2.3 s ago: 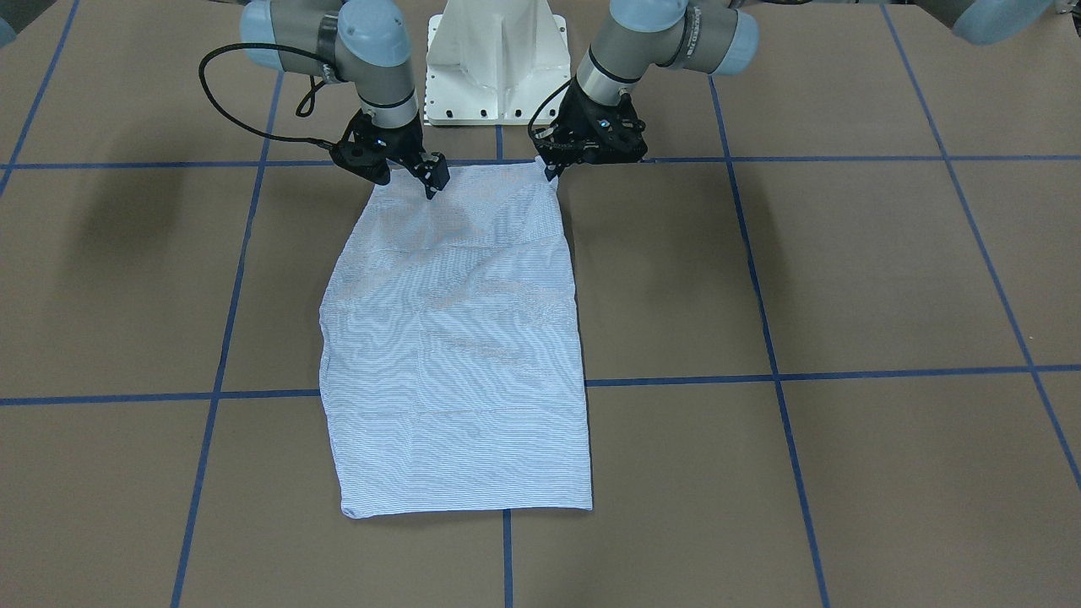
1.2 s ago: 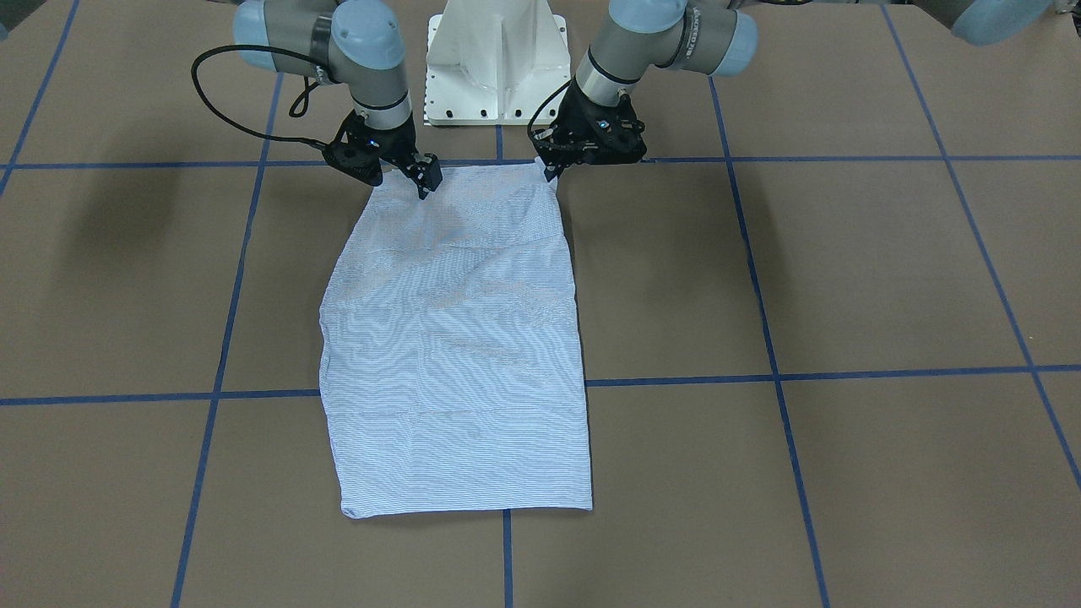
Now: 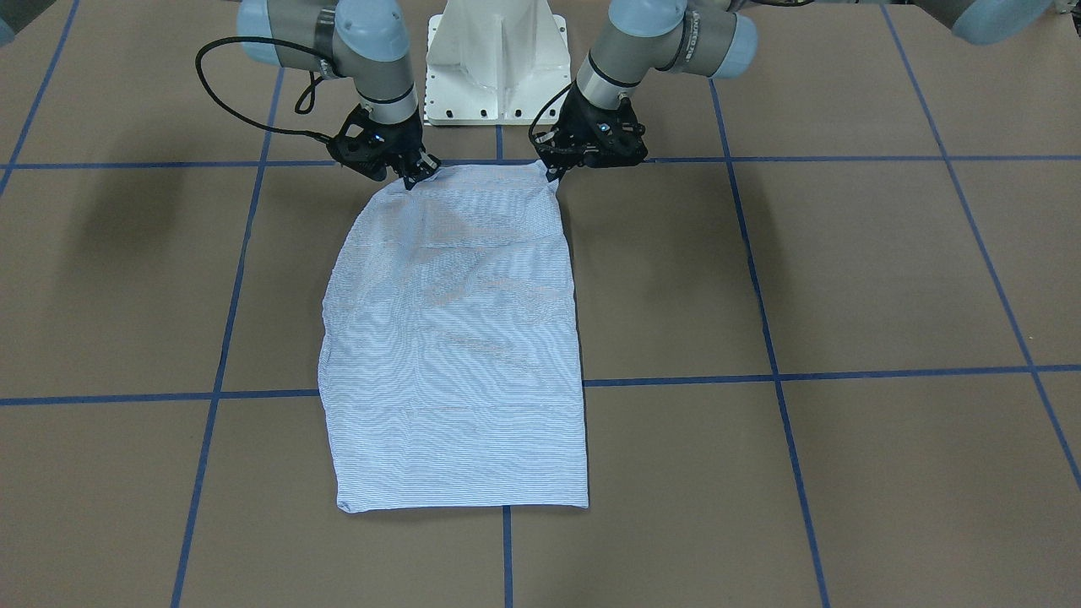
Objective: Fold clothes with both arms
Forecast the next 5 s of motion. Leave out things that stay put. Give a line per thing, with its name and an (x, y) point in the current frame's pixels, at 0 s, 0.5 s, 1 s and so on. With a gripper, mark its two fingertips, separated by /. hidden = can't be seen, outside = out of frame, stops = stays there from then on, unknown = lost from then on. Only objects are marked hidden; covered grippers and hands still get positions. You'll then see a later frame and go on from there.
light blue striped cloth: (458, 336) (462, 314) (467, 292) (475, 260) (486, 219) (492, 193) (496, 178) (499, 178) (502, 202) (506, 222) (510, 237)
robot's left gripper: (550, 182)/(550, 182) (547, 178)/(546, 178) (538, 142)/(538, 142) (541, 83)/(540, 83) (549, 40)/(549, 40) (551, 19)/(551, 19) outside (561, 27)/(561, 27) (578, 76)/(578, 76) (585, 140)/(585, 140) (594, 177)/(594, 177)
robot's right gripper: (411, 185)/(410, 184) (415, 179)/(414, 178) (419, 151)/(417, 151) (422, 91)/(420, 90) (416, 72)/(414, 71) (418, 44)/(416, 43) (420, 37)/(418, 36) (423, 82)/(421, 81) (423, 132)/(421, 132) (426, 178)/(424, 177) (453, 216)/(451, 215)

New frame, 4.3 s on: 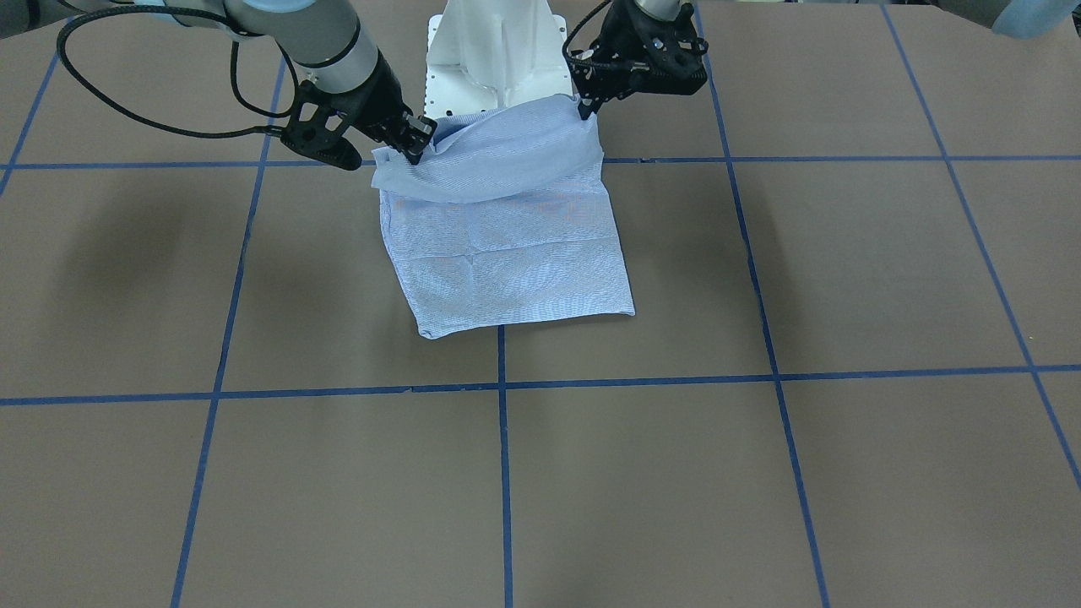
light blue striped cloth: (503, 215) (508, 230) (509, 242) (508, 251) (508, 254) (508, 257) stops
robot's left gripper: (583, 116)/(583, 116) (590, 158)/(589, 158) (599, 199)/(599, 199) (605, 236)/(605, 236) (610, 252)/(609, 252) (614, 255)/(613, 255) (618, 257)/(610, 259) (672, 266)/(627, 276) (711, 277)/(658, 288) (723, 280)/(669, 291) (727, 282)/(674, 293)
robot's right gripper: (418, 158)/(416, 157) (442, 197)/(440, 196) (459, 241)/(457, 241) (463, 268)/(461, 268) (461, 277)/(459, 276) (455, 284)/(453, 283) (465, 290)/(449, 285) (492, 288)/(434, 274) (531, 266)/(470, 265) (521, 313)/(460, 318) (488, 374)/(426, 381)

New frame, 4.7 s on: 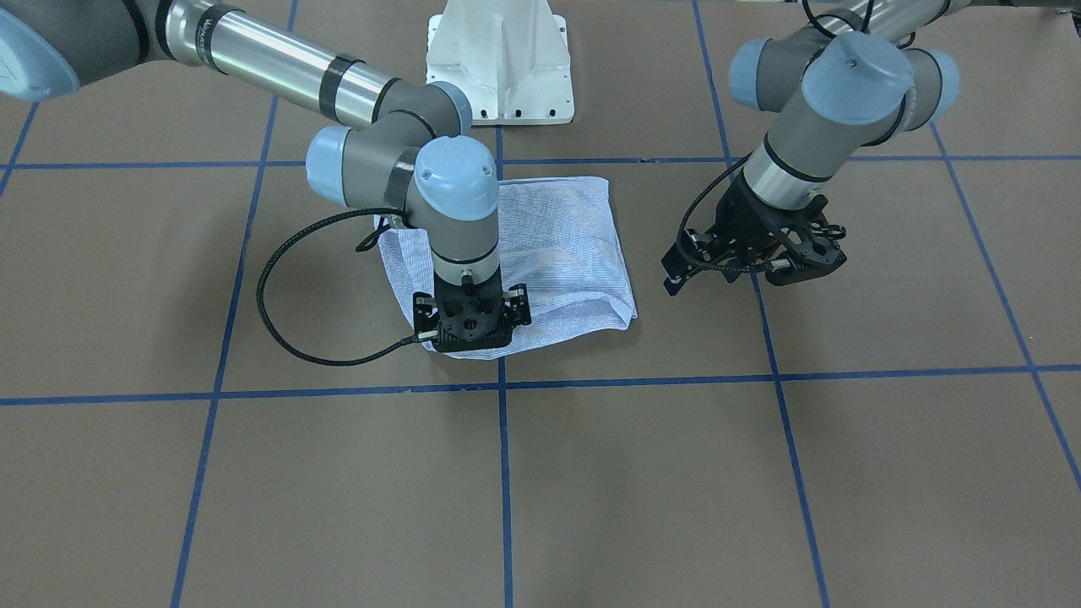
robot's left gripper: (723, 280)/(670, 291) (730, 283)/(676, 295) (774, 305)/(716, 314) (950, 348)/(878, 345) outside/(1026, 313) outside/(1079, 300) outside outside outside outside outside
robot's right gripper: (508, 335)/(447, 341) (481, 387)/(418, 394) (401, 442)/(329, 452) (147, 465)/(49, 487) outside outside outside outside outside outside outside

